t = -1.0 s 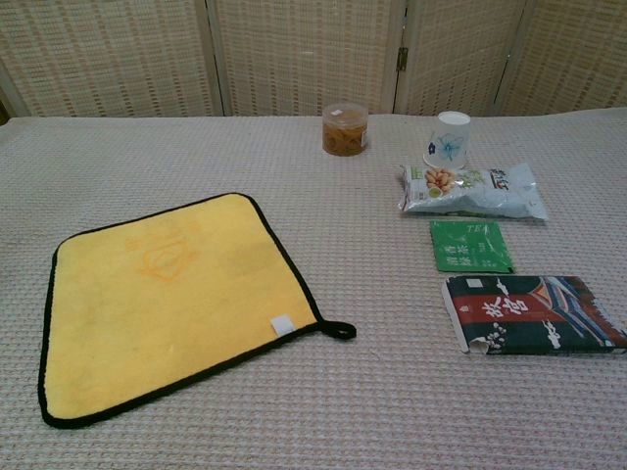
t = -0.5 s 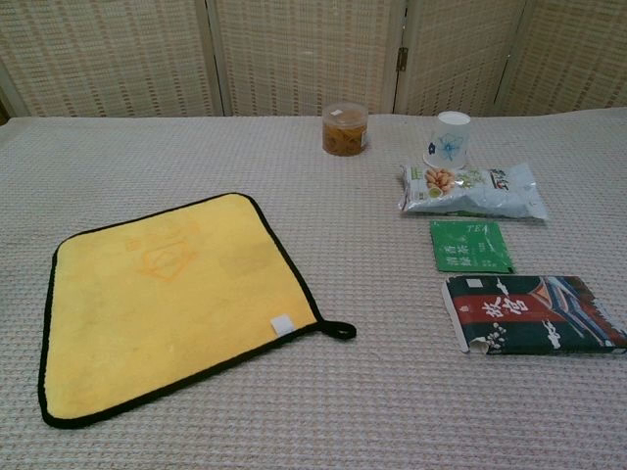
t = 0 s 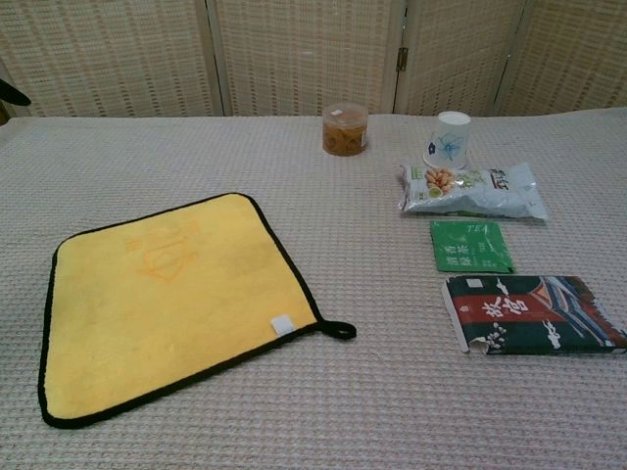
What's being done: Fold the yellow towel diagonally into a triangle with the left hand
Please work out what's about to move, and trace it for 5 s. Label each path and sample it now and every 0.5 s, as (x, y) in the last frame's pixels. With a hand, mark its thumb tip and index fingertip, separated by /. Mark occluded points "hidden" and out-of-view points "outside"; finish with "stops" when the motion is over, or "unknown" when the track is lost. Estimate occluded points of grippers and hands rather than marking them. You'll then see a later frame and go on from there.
left robot hand: (0, 162)/(28, 103) (136, 203)/(168, 164) (204, 189)/(228, 167) (217, 188)/(237, 170) (225, 195)/(241, 179) (229, 199)/(244, 184) (228, 204)/(243, 187) (223, 206)/(235, 192) (227, 202)/(235, 190) (225, 203)/(230, 190) (177, 222)/(181, 210)

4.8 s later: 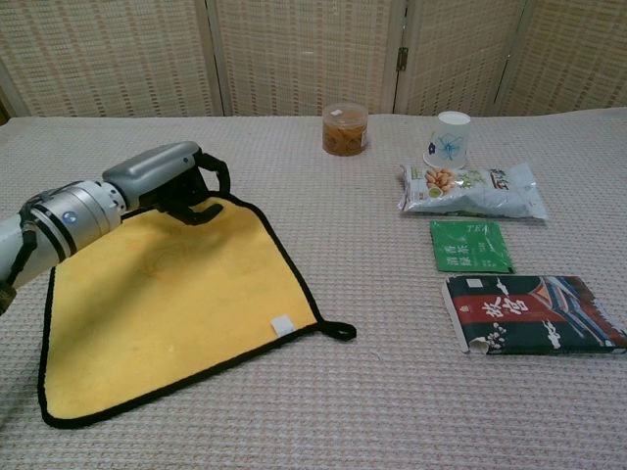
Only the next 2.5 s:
yellow towel with black trim: (161, 302) (150, 316) (146, 321) (145, 323) (141, 326) (139, 328)
left robot hand: (220, 207)/(224, 194) (128, 241)/(131, 229) (100, 297)/(106, 288) (85, 335)/(91, 328) (69, 376)/(76, 368) (54, 396)/(92, 349)

